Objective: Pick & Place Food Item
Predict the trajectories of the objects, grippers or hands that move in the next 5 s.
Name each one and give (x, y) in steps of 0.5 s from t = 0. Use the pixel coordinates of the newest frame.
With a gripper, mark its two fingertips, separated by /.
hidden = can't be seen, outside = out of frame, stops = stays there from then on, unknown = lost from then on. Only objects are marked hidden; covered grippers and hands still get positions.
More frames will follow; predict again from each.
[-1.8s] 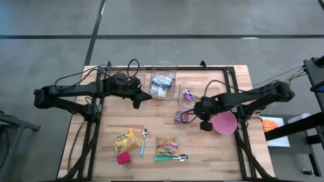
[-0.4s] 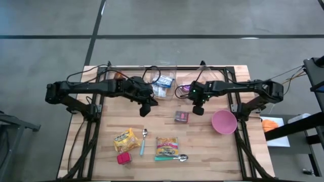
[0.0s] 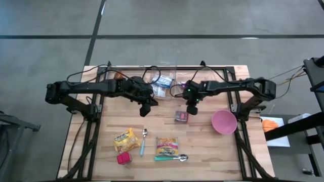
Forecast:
spice jar with pink lid: (182, 117) (182, 117) (182, 117) (182, 117) (182, 117) (182, 117) (179, 117) (174, 117) (172, 118) stops
robot's left gripper: (158, 103)/(158, 105) (157, 103)/(158, 105) (157, 103)/(157, 105) (157, 104)/(157, 105) (156, 104)/(157, 105) (155, 105)/(155, 106) (155, 104)/(155, 105) (162, 109)/(165, 110) (163, 109)/(167, 111) (168, 115)/(171, 116) (165, 121)/(168, 122)
robot's right gripper: (186, 105)/(186, 105) (184, 102)/(184, 101) (186, 114)/(185, 107) (186, 120)/(186, 109) (184, 123)/(185, 112) (183, 123)/(183, 114) (183, 126)/(181, 116) (180, 119)/(176, 109) (178, 121)/(173, 112) (177, 121)/(171, 111) (174, 120)/(168, 111)

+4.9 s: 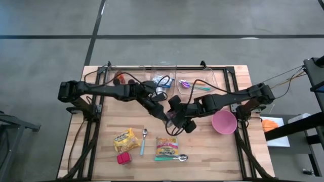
spice jar with pink lid: (170, 119) (170, 118) (169, 117) (170, 114) (172, 107) (172, 106) (173, 103) (173, 104) (173, 103) (175, 93) (169, 75)
robot's left gripper: (165, 120)/(169, 122) (166, 121)/(168, 122) (166, 121)/(168, 122) (167, 119)/(169, 120) (169, 107)/(170, 109) (169, 108)/(169, 110) (171, 104)/(171, 106) (170, 105)/(170, 107) (170, 105)/(170, 107) (171, 98)/(172, 100) (168, 72)/(169, 77)
robot's right gripper: (174, 121)/(169, 112) (173, 121)/(167, 112) (173, 122)/(167, 112) (173, 120)/(167, 107) (174, 114)/(173, 99) (173, 112)/(172, 96) (174, 109)/(175, 93) (175, 110)/(173, 95) (176, 110)/(174, 94) (174, 98)/(179, 82) (182, 81)/(188, 69)

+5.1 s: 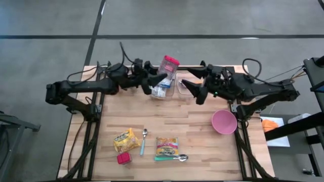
spice jar with pink lid: (167, 71) (167, 73) (167, 73) (167, 73) (167, 74) (172, 79) (173, 92) (169, 100) (164, 105) (162, 105) (161, 104)
robot's left gripper: (167, 69)/(167, 75) (167, 72)/(166, 78) (167, 73)/(166, 80) (167, 74)/(166, 81) (167, 74)/(166, 81) (166, 76)/(164, 86) (160, 82)/(159, 93) (160, 85)/(160, 97) (160, 94)/(159, 105) (161, 96)/(159, 107) (161, 100)/(159, 109)
robot's right gripper: (182, 81)/(187, 70) (176, 78)/(178, 69) (167, 78)/(169, 69) (166, 76)/(168, 70) (166, 76)/(167, 72) (170, 83)/(171, 78) (174, 95)/(174, 90) (168, 105)/(168, 100) (163, 108)/(163, 103) (160, 109)/(160, 104) (160, 109)/(160, 103)

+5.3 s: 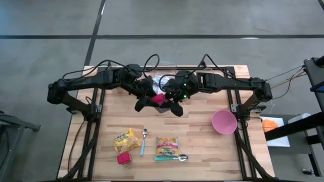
spice jar with pink lid: (161, 103) (161, 103) (160, 99) (158, 95) (147, 81) (135, 69) (131, 68) (126, 73) (125, 76) (125, 79) (125, 80)
robot's left gripper: (160, 101)/(159, 107) (160, 101)/(159, 107) (159, 99)/(158, 105) (157, 94)/(156, 99) (146, 79)/(148, 83) (131, 65)/(136, 67) (129, 67)/(134, 71) (125, 72)/(130, 74) (125, 77)/(131, 79) stops
robot's right gripper: (161, 108)/(160, 103) (161, 109)/(160, 103) (161, 111)/(160, 99) (163, 101)/(165, 89) (169, 97)/(171, 85) (171, 95)/(174, 83) (171, 96)/(174, 84) stops

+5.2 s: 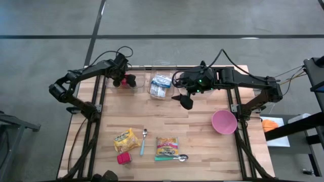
robot's left gripper: (123, 79)/(131, 81) (122, 78)/(132, 81) (123, 74)/(133, 76) (124, 72)/(131, 78) (136, 99)/(136, 107) (132, 115)/(131, 123) (131, 124)/(129, 132) (133, 131)/(130, 138) (134, 134)/(130, 141) (131, 139)/(130, 141) (130, 140)/(130, 140)
robot's right gripper: (172, 98)/(175, 86) (172, 98)/(175, 86) (172, 98)/(175, 86) (172, 98)/(175, 86) (173, 98)/(175, 86) (181, 103)/(182, 92) (187, 105)/(187, 94) stops

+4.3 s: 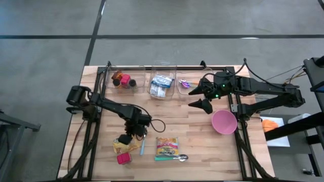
yellow noodle packet: (126, 143) (127, 142) (128, 142) (139, 129) (155, 102) (159, 76) (162, 70) (162, 77) (161, 84) stops
robot's left gripper: (132, 137)/(129, 143) (130, 141)/(130, 141) (132, 137)/(132, 137) (139, 123)/(139, 123) (152, 97)/(152, 97) (152, 70)/(152, 70) (156, 66)/(156, 66) (158, 74)/(158, 74) (157, 80)/(157, 80) stops

